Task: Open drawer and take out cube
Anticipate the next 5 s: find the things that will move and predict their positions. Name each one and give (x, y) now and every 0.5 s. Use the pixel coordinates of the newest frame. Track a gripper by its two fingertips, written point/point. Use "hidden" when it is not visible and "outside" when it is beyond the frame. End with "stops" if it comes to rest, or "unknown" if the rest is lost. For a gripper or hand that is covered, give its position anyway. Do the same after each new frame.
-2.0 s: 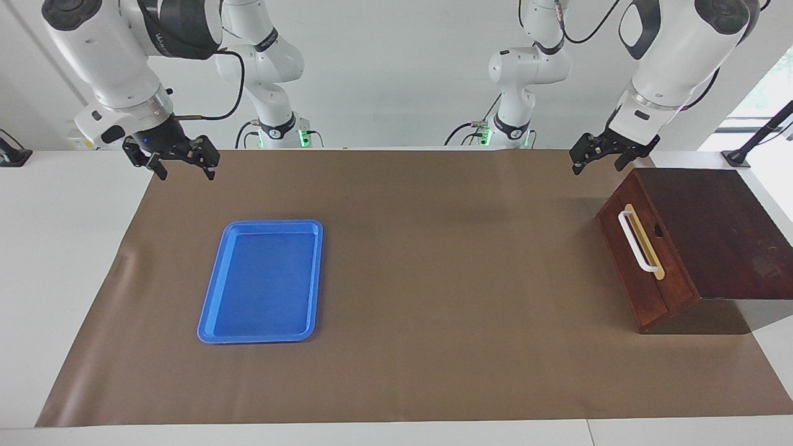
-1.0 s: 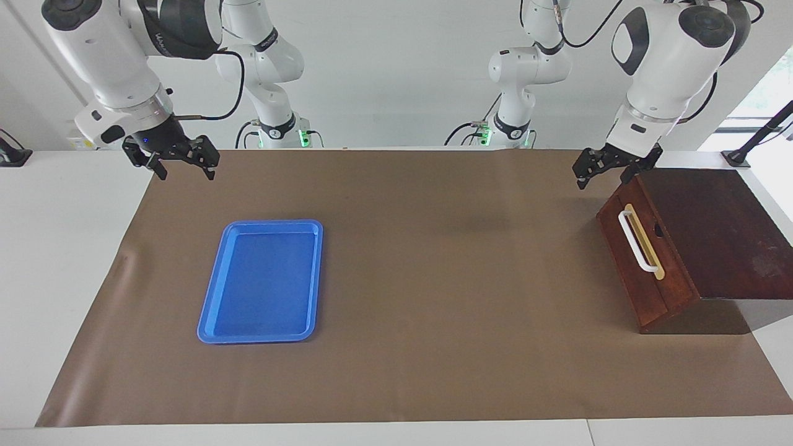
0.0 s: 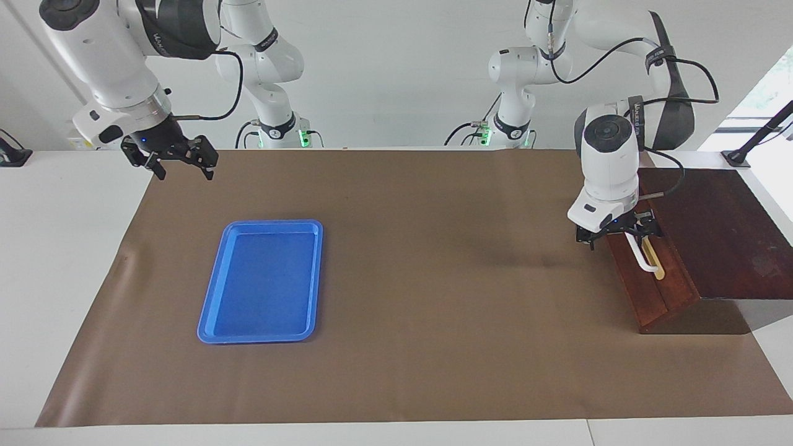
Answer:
yellow cube: hidden hidden hidden hidden (660, 243) (632, 242) (620, 242) stops
wooden drawer with white handle: (690, 245) (690, 245) (690, 245) (688, 245) (671, 245) (636, 245) (624, 245) stops
robot's left gripper: (595, 247)/(639, 242) (601, 257)/(643, 254) (602, 260)/(644, 256) (602, 262)/(644, 257) (586, 269)/(625, 261) (543, 267)/(581, 259) (535, 265)/(573, 257) (538, 259)/(576, 248) (559, 234)/(597, 217) (621, 240)/(636, 208) (642, 249)/(643, 216)
robot's right gripper: (164, 176)/(208, 177) (164, 176)/(208, 177) (164, 176)/(208, 177) (164, 176)/(208, 177) (163, 178)/(207, 179) (163, 178)/(207, 179) (163, 178)/(207, 179) (163, 178)/(207, 179) (162, 178)/(206, 179) (169, 177)/(205, 191) (225, 193)/(245, 218)

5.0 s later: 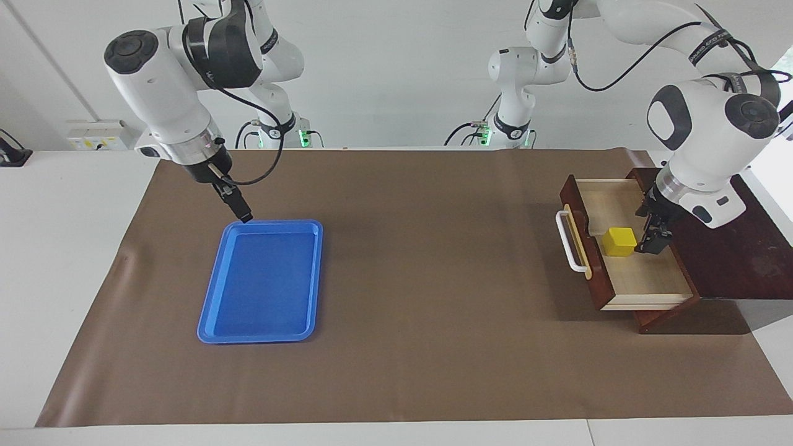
yellow cube: (619, 242) (619, 242) (619, 242) (619, 241) (610, 230) (564, 218) (503, 218) (453, 223) (439, 225) stops
robot's left gripper: (642, 250)/(642, 216) (634, 256)/(627, 225) (637, 259)/(627, 228) (629, 255)/(622, 237) (628, 241)/(620, 221) (558, 228)/(548, 208) (498, 228)/(489, 209) (467, 236)/(461, 217) (451, 236)/(445, 218) stops
robot's right gripper: (229, 193)/(247, 219) (282, 197)/(288, 229) (300, 199)/(303, 231) (306, 204)/(310, 237) (315, 202)/(319, 234) (343, 213)/(349, 246) (366, 231)/(374, 265) (385, 224)/(396, 256) (371, 222)/(383, 254) (387, 225)/(400, 257) (407, 214)/(421, 246)

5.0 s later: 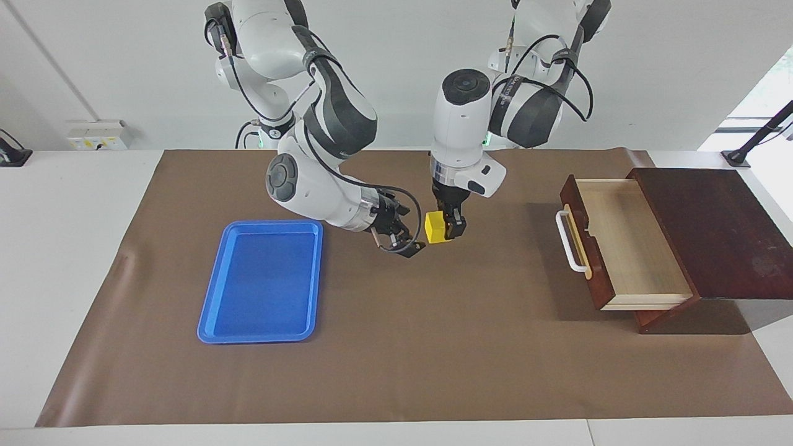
yellow cube: (437, 227) (439, 228) (440, 228) (441, 228) (441, 228) (439, 232) (422, 244) (312, 281) (270, 274) (267, 266) (268, 264)
wooden drawer with white handle: (623, 245) (623, 245) (623, 245) (623, 245) (623, 245) (623, 245) (623, 245) (623, 245) (627, 245) (644, 245) (668, 245)
robot's left gripper: (450, 238)/(444, 220) (453, 239)/(446, 221) (453, 239)/(446, 221) (455, 239)/(447, 221) (455, 239)/(447, 221) (462, 244)/(449, 214) (498, 255)/(480, 224) (552, 271)/(537, 237) (592, 274)/(581, 239) (623, 272)/(614, 237) (665, 268)/(658, 233)
robot's right gripper: (408, 214)/(422, 246) (421, 213)/(434, 245) (427, 213)/(438, 245) (433, 222)/(440, 241) (433, 223)/(441, 242) (430, 226)/(437, 245) (390, 251)/(394, 271) (298, 277)/(295, 299) (264, 264)/(260, 284) (263, 259)/(259, 278) (266, 255)/(264, 272)

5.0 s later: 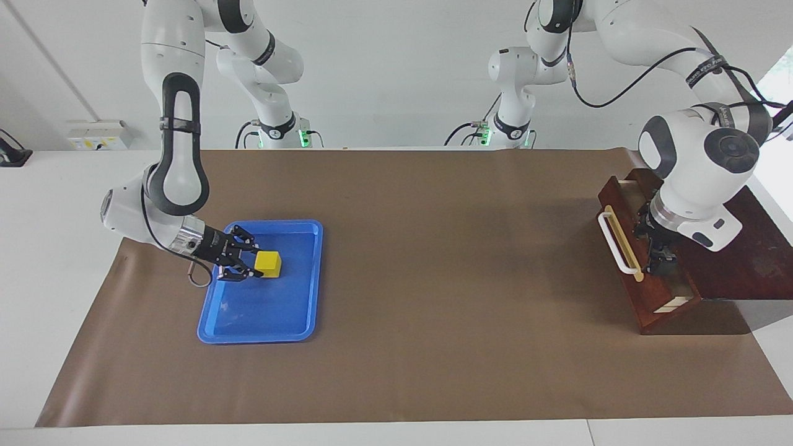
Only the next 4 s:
wooden drawer with white handle: (669, 245) (684, 245) stops
robot's left gripper: (665, 268)/(658, 233) (664, 266)/(657, 232) (658, 262)/(648, 227) (646, 263)/(635, 230) (661, 261)/(649, 228) (641, 244)/(641, 212) (598, 201)/(624, 182) (581, 178)/(618, 169) (574, 172)/(613, 167)
robot's right gripper: (266, 255)/(264, 272) (265, 251)/(262, 275) (238, 233)/(240, 262) (198, 177)/(221, 194) (169, 167)/(208, 173) (173, 169)/(216, 171) stops

